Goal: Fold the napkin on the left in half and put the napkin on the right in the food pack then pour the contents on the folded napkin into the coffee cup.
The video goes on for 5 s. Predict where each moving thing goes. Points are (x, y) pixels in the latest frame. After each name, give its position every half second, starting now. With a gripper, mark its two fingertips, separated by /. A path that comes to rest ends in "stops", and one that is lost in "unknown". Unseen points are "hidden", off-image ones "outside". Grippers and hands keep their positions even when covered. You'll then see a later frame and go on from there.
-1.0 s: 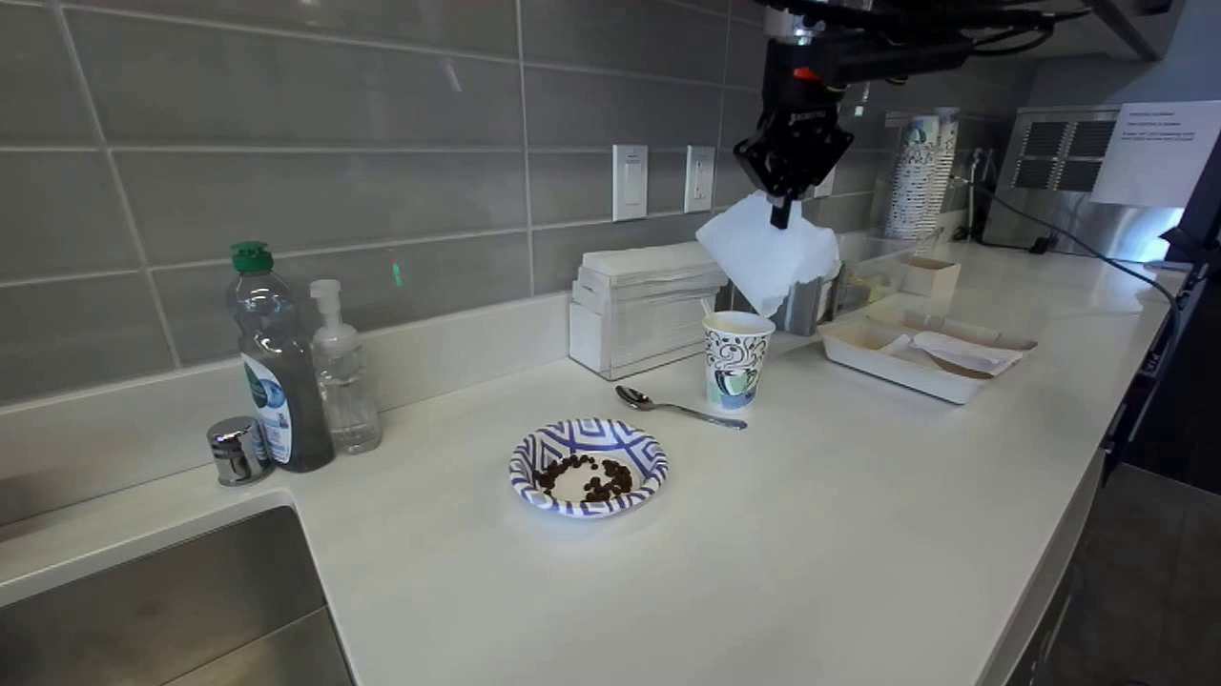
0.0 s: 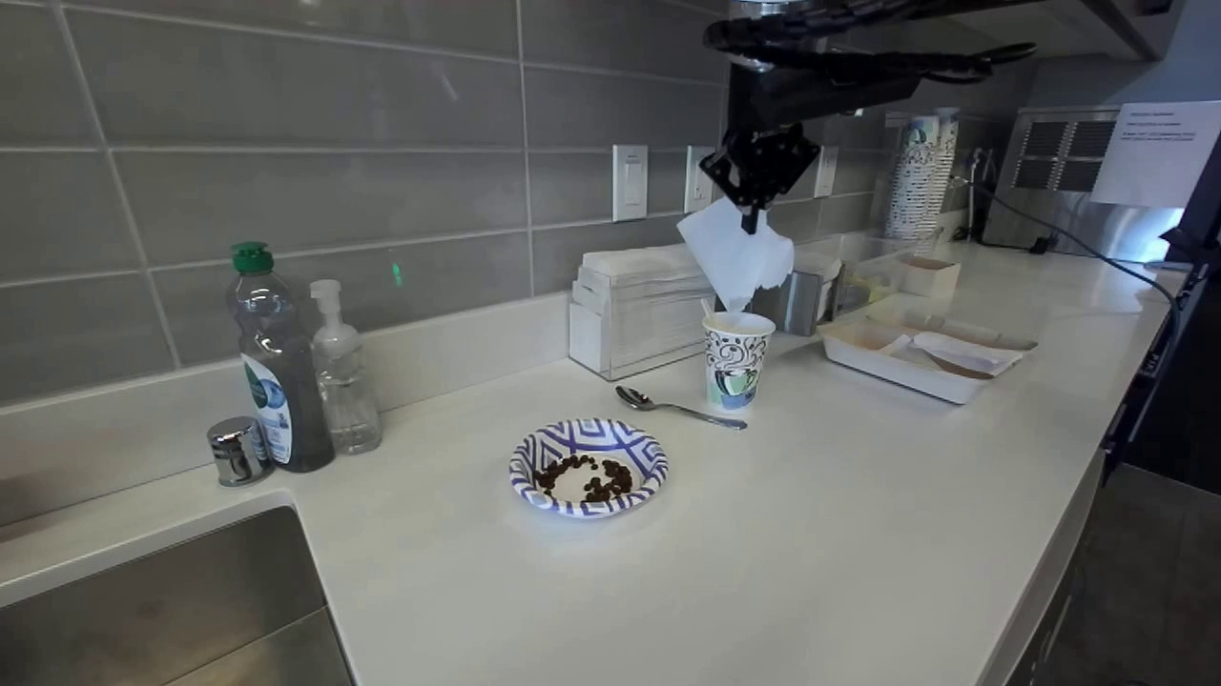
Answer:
white paper napkin: (736, 250) (735, 248) (735, 248) (736, 245) (742, 242) (746, 240) (746, 239) (747, 238) (746, 238) (774, 238) (820, 246)
gripper: (753, 228)/(752, 228) (752, 224)/(751, 225) (750, 228)/(749, 229) (752, 220)/(750, 221) (757, 215)/(755, 215) (759, 216)/(757, 216) (758, 208)/(756, 208) (758, 209)/(756, 210) (755, 209)/(754, 210) (759, 210)/(758, 210) (839, 210)/(838, 211)

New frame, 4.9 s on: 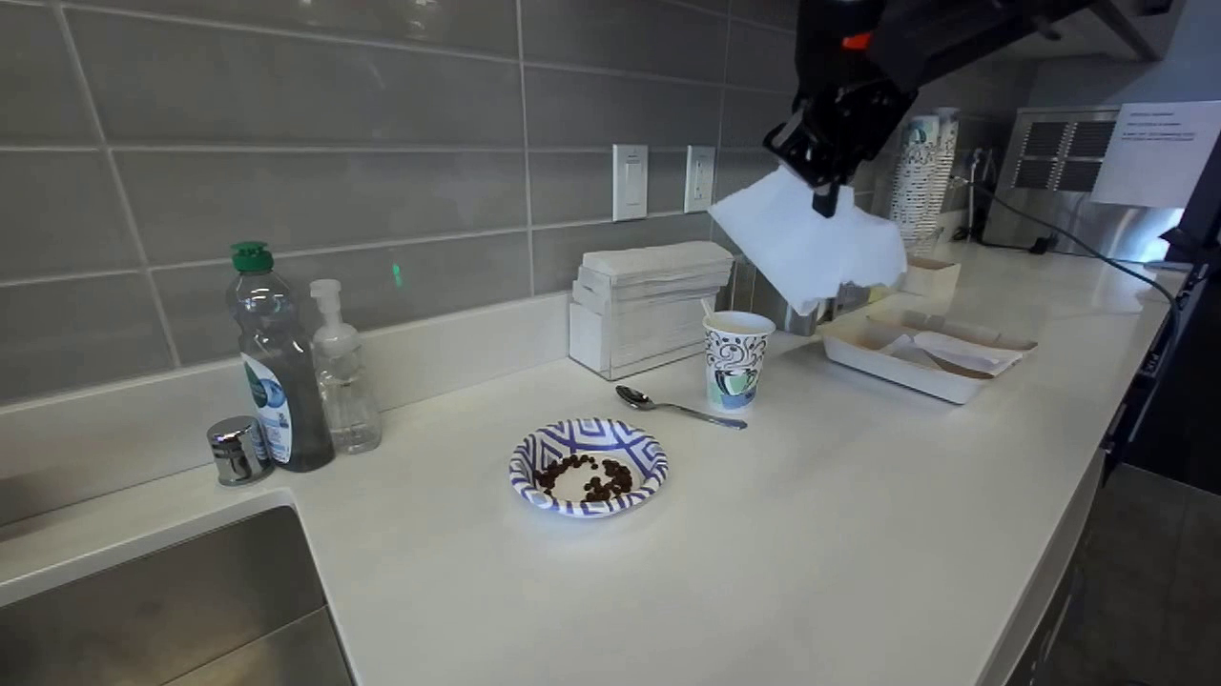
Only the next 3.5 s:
white paper napkin: (807, 238) (890, 305) (900, 395) (891, 434) (825, 424) (813, 425) (809, 381) (811, 508)
gripper: (825, 207)/(823, 207) (894, 268)/(893, 269) (898, 367)/(897, 368) (889, 402)/(889, 403) (822, 391)/(821, 392) (818, 382)/(812, 397) (877, 279)/(859, 324) (903, 234)/(881, 287)

